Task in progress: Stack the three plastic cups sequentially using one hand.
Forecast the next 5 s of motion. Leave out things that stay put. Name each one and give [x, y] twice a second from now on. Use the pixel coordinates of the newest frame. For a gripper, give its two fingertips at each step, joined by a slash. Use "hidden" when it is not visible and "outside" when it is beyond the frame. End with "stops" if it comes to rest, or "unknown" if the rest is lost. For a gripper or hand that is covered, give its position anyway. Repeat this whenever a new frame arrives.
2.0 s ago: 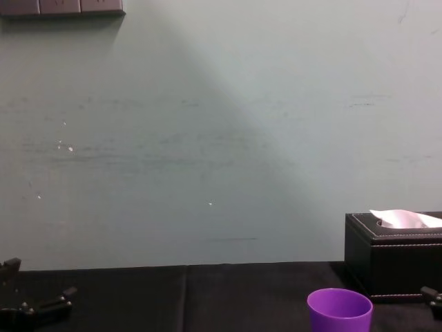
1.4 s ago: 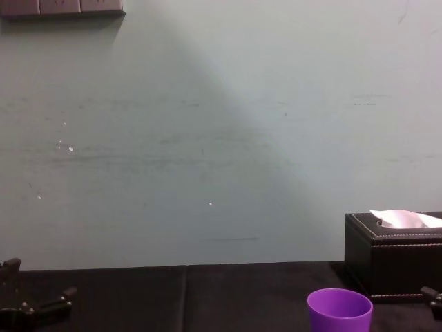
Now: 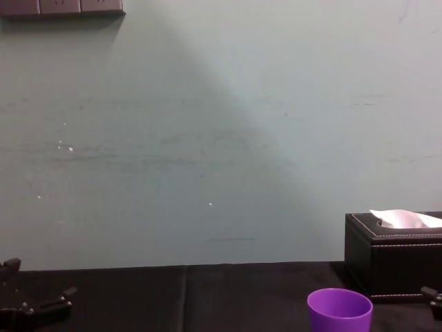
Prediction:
right gripper: [423, 292]/[441, 266] [423, 292]/[441, 266] [426, 290]/[441, 265] [431, 286]/[441, 261] outside outside outside outside outside outside outside

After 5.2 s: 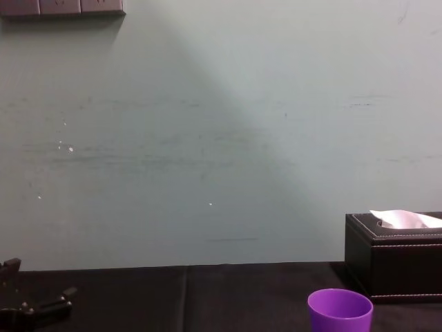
blue plastic cup: hidden hidden hidden [403, 275] [360, 263] [341, 265] [341, 279] [340, 307] [340, 317] stops
right gripper: outside outside outside [362, 264]/[409, 247] [321, 254]/[366, 237] [303, 256]/[346, 239] [304, 271]/[347, 253] [303, 279]/[348, 257] [305, 278]/[352, 253] [326, 279]/[373, 253] [401, 292]/[441, 265]

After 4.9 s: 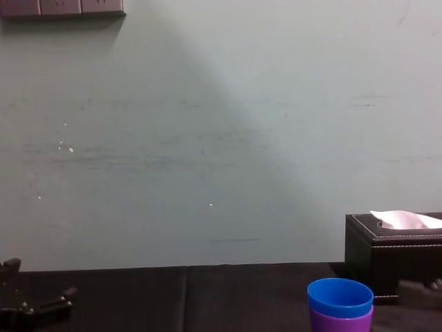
yellow-green plastic cup: hidden hidden hidden hidden hidden hidden hidden [335, 328] [368, 294] [366, 248] [346, 243]
right gripper: [401, 292]/[441, 265] outside outside outside outside outside outside outside [339, 292]/[376, 269] [338, 240]/[372, 224] [319, 236]/[353, 221]

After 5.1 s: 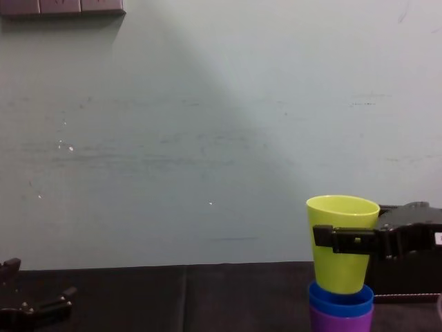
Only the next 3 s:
yellow-green plastic cup: [342, 242] [336, 257] [337, 279] [340, 304] [340, 311] stops
right gripper: [316, 235]/[349, 221] [311, 252]/[344, 237] [309, 260]/[343, 242] [308, 261]/[344, 239] [330, 266]/[361, 243] [385, 277]/[402, 253] [439, 288]/[441, 263]

